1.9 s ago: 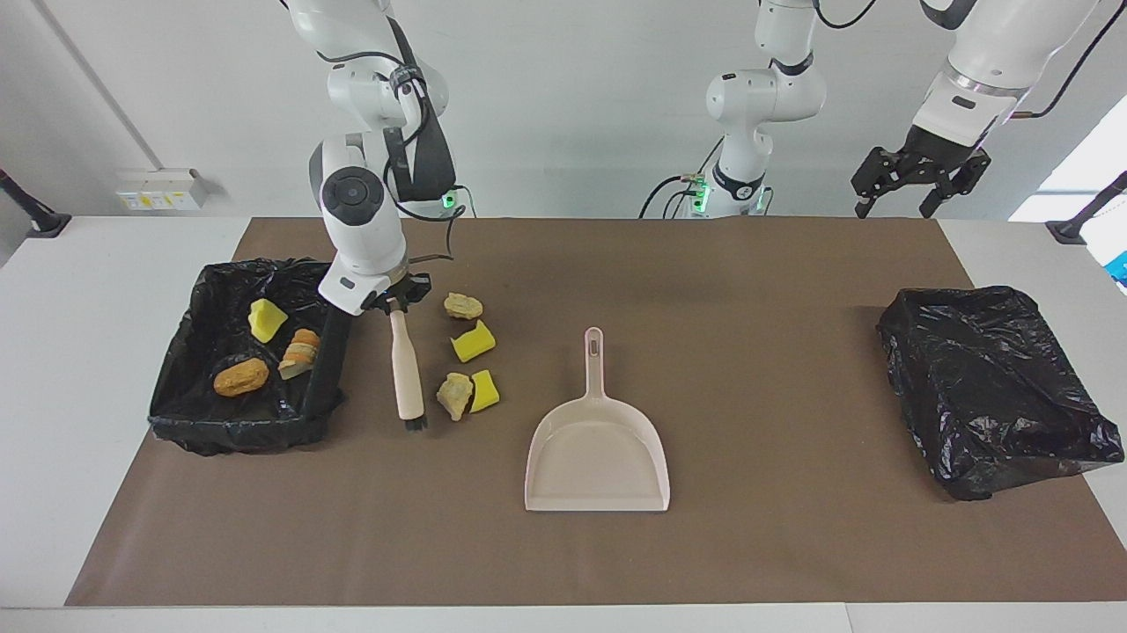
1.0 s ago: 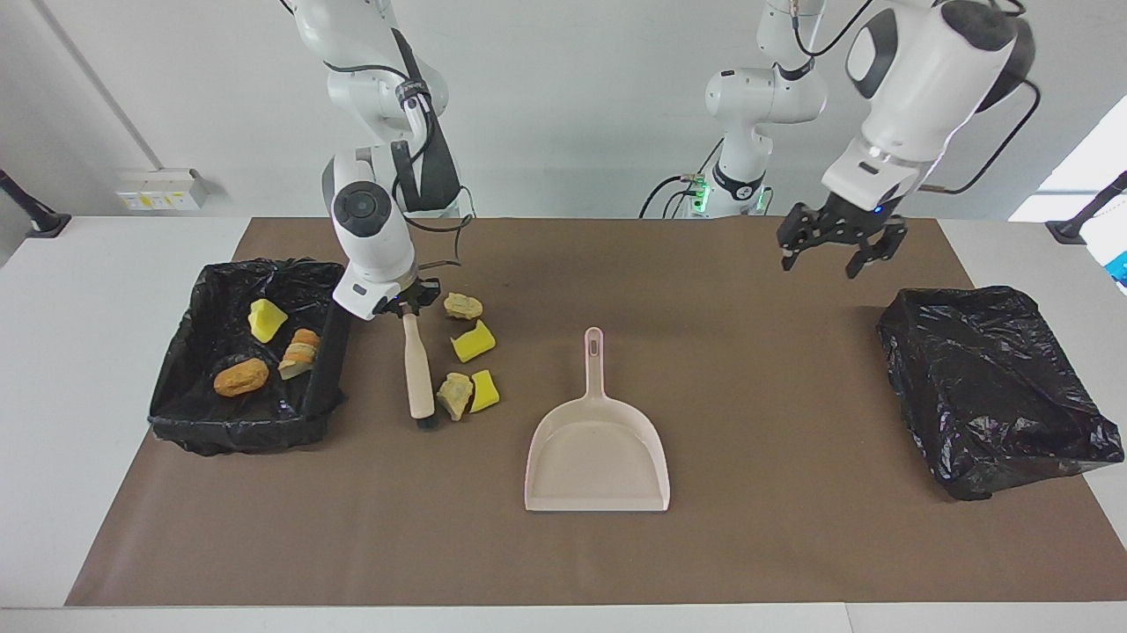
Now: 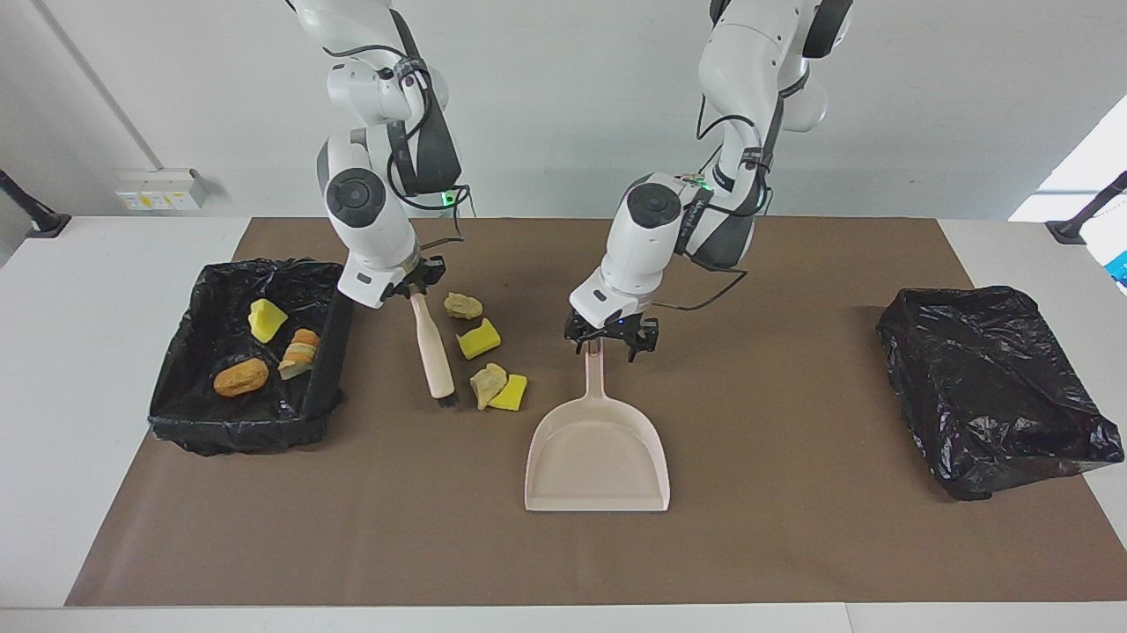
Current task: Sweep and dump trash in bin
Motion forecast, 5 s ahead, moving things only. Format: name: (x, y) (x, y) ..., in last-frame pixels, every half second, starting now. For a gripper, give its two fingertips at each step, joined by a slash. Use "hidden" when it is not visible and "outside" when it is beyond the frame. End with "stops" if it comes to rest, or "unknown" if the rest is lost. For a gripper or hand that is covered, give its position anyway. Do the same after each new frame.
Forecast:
beige hand brush: (433, 348) (414, 317) (420, 293) (447, 287) (478, 293) (465, 306) (459, 321) (457, 332) (475, 330) (504, 329) (565, 320)
beige dustpan: (597, 447) (597, 447) (599, 446) (617, 443) (597, 432) (619, 389) (637, 350) (644, 341) stops
yellow sponge piece: (479, 339) (479, 339) (479, 339) (479, 339) (500, 344) (506, 349) (507, 350) (507, 350) (513, 338) (532, 337) (587, 326)
yellow sponge piece: (509, 392) (509, 392) (509, 392) (509, 392) (509, 392) (509, 392) (509, 392) (509, 392) (512, 392) (533, 392) (557, 392)
small bread piece: (463, 306) (463, 306) (464, 306) (475, 309) (505, 319) (504, 323) (504, 324) (504, 324) (504, 322) (523, 316) (567, 298)
pale bread chunk: (488, 383) (488, 383) (488, 383) (488, 383) (488, 383) (488, 383) (488, 383) (484, 382) (499, 371) (521, 365) (589, 348)
robot's left gripper: (579, 351)/(627, 358) (565, 360)/(613, 366) (579, 362)/(610, 366) (609, 358)/(626, 359) (635, 346)/(651, 353) (678, 328)/(690, 341) (717, 301)/(724, 315) (721, 304)/(726, 318) stops
robot's right gripper: (409, 294)/(422, 290) (413, 258)/(427, 260) (435, 233)/(447, 236) (467, 234)/(478, 238) (493, 242)/(504, 244) (478, 249)/(490, 250) (455, 265)/(468, 265) (441, 284)/(454, 283) (459, 280)/(471, 278) (485, 282)/(498, 280) (543, 272)/(555, 269)

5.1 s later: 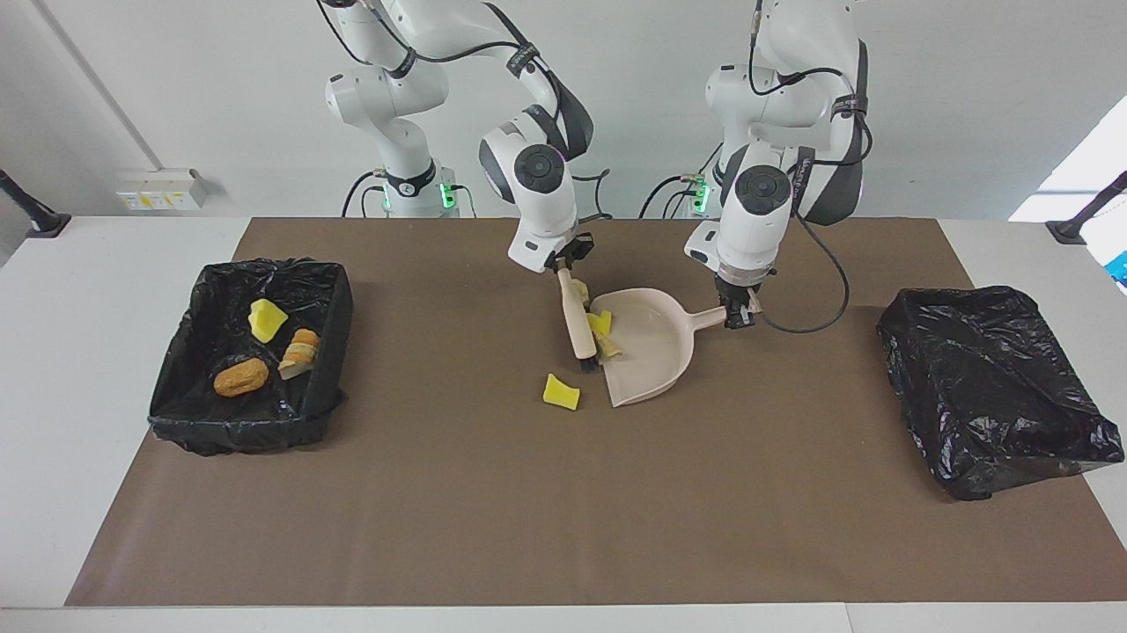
beige hand brush: (578, 318) (597, 317) (559, 335) (579, 336) (589, 314) (543, 303) (540, 263) (559, 272) (566, 297) (604, 290) (643, 273)
beige dustpan: (645, 343) (645, 343) (645, 343) (645, 343) (646, 344) (649, 346) (673, 351) (682, 330) (688, 314) stops
yellow sponge piece: (599, 324) (661, 332) (662, 331) (661, 328) (657, 315) (642, 320) (661, 326) (673, 307) (679, 295) stops
yellow sponge piece: (562, 392) (562, 392) (578, 388) (618, 378) (647, 357) (638, 363) (664, 370) (670, 351) (673, 335) stops
small bread piece: (576, 294) (574, 295) (574, 295) (574, 295) (573, 295) (574, 295) (574, 295) (576, 298) (594, 314) (628, 311) (649, 305)
pale bread chunk: (604, 345) (635, 362) (639, 363) (648, 364) (669, 351) (668, 353) (694, 358) (700, 340) (702, 327) stops
robot's left gripper: (724, 312)/(730, 326) (724, 312)/(729, 326) (724, 312)/(729, 326) (724, 312)/(729, 326) (725, 312)/(730, 326) (728, 313)/(733, 327) (749, 314)/(757, 328) (764, 304)/(769, 318) stops
robot's right gripper: (556, 270)/(568, 267) (577, 268)/(589, 264) (494, 304)/(507, 301) (525, 308)/(537, 303) (563, 276)/(573, 270) (520, 254)/(533, 252) (547, 211)/(559, 213) (582, 225)/(592, 229) (577, 260)/(588, 263) (593, 247)/(605, 245) (643, 225)/(655, 222)

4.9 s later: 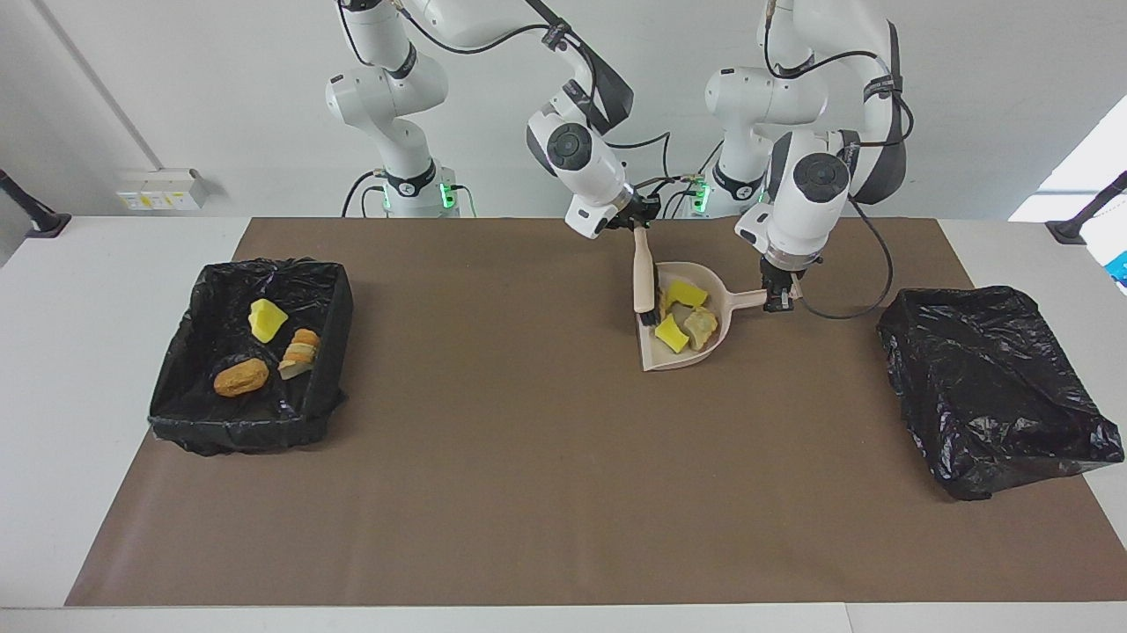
beige hand brush: (645, 274) (639, 269) (607, 270) (584, 270) (609, 268) (651, 270) (662, 263) (635, 246) (625, 236) stops
beige dustpan: (687, 311) (692, 315) (694, 315) (689, 318) (684, 319) (683, 315) (693, 315) (728, 308) (781, 290) (875, 271) (955, 260)
yellow sponge piece: (685, 294) (692, 297) (696, 297) (692, 301) (688, 303) (690, 300) (698, 299) (731, 291) (785, 273) (879, 257) (958, 244)
yellow sponge piece: (671, 332) (679, 338) (681, 339) (673, 340) (666, 340) (665, 336) (675, 335) (711, 329) (767, 311) (860, 294) (939, 281)
small bread piece: (657, 306) (627, 303) (609, 301) (610, 301) hidden (657, 297) (667, 294) (699, 286) (748, 269) (841, 250) (916, 238)
pale bread chunk: (701, 325) (707, 327) (709, 327) (702, 330) (697, 331) (697, 327) (707, 326) (743, 320) (799, 304) (894, 288) (975, 276)
robot's left gripper: (766, 296)/(769, 309) (773, 296)/(777, 310) (771, 295)/(775, 309) (773, 303)/(776, 316) (761, 312)/(762, 325) (762, 309)/(764, 322) (769, 307)/(771, 320) (804, 301)/(807, 314) (876, 280)/(881, 294) (980, 268)/(986, 282) (1072, 249)/(1079, 264)
robot's right gripper: (632, 229)/(643, 226) (653, 217)/(665, 213) (596, 222)/(608, 219) (561, 221)/(572, 220) (593, 221)/(605, 219) (650, 222)/(662, 220) (663, 215)/(675, 212) (613, 194)/(626, 193) (613, 190)/(625, 189) (610, 202)/(621, 202) (600, 208)/(625, 207)

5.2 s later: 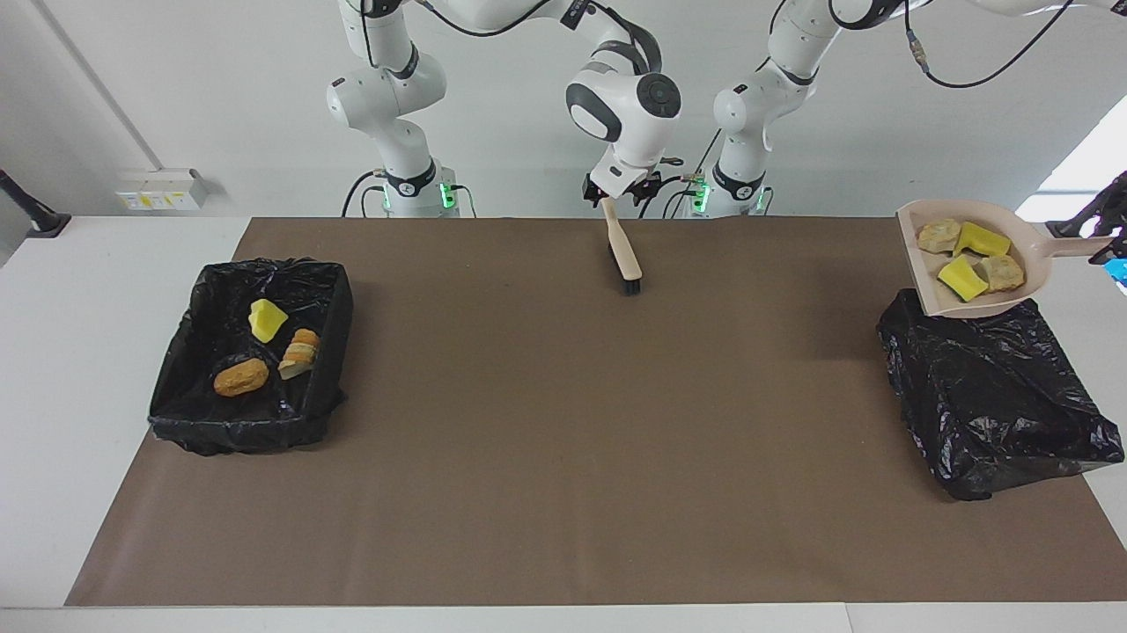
beige dustpan: (979, 257) (1029, 276) (1061, 294) (1059, 320) (1055, 334) (1071, 333) (1080, 332) (986, 352) (860, 380) (757, 419) (690, 444)
yellow sponge piece: (983, 241) (1033, 260) (1071, 274) (1055, 296) (1032, 325) (1000, 346) (1006, 355) stops
yellow sponge piece: (963, 278) (1015, 299) (1049, 315) (1032, 341) (977, 366) (963, 370) stops
small bread piece: (939, 236) (987, 256) (1019, 273) (1005, 300) (959, 331) (938, 336) stops
pale bread chunk: (1000, 273) (1054, 290) (1092, 305) (1076, 329) (1015, 370) (1008, 389) (1021, 395) stops
robot's left gripper: (1090, 246)/(1097, 261) outside outside outside outside outside outside (1105, 259)/outside (900, 287)/(921, 297) (755, 323)/(774, 327) (689, 355)/(706, 358)
robot's right gripper: (597, 205)/(632, 204) (551, 231)/(599, 224) (484, 249)/(537, 238) (417, 258)/(473, 251) (277, 265)/(337, 265) (229, 238)/(291, 242) (236, 224)/(298, 228) stops

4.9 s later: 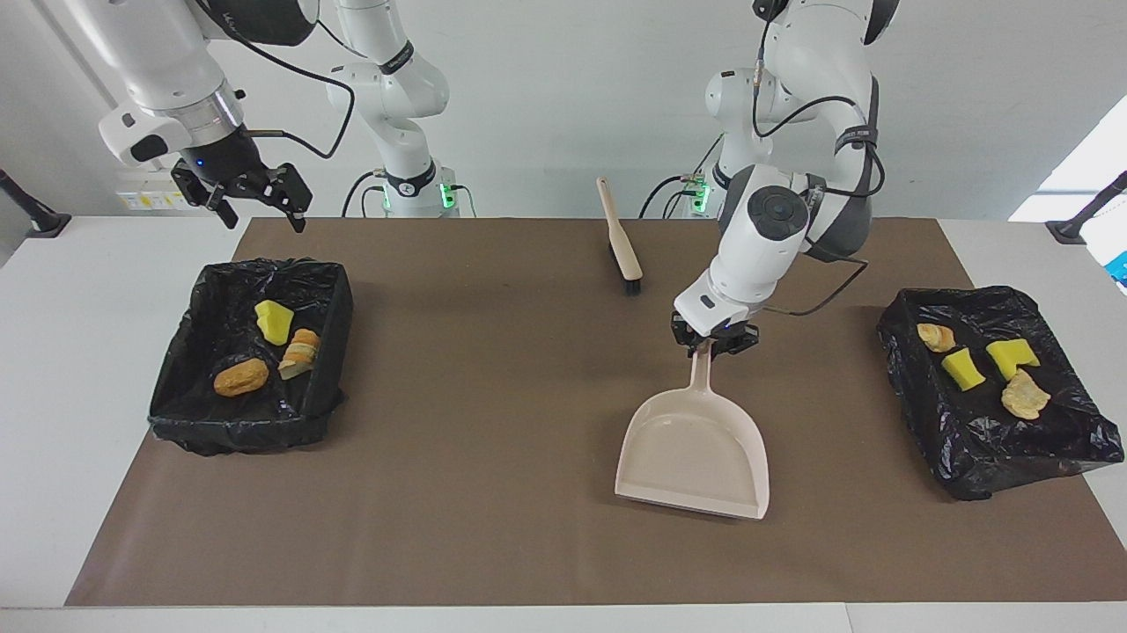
beige dustpan: (694, 445) (656, 438) stops
robot's left gripper: (693, 354)/(711, 357) (653, 352)/(670, 355) (647, 354)/(663, 356) (643, 351)/(671, 355) (665, 335)/(716, 338) (757, 288)/(812, 282) (863, 243)/(923, 240) (852, 199)/(915, 197) (852, 199)/(914, 197) (856, 189)/(917, 190) (858, 190)/(918, 190)

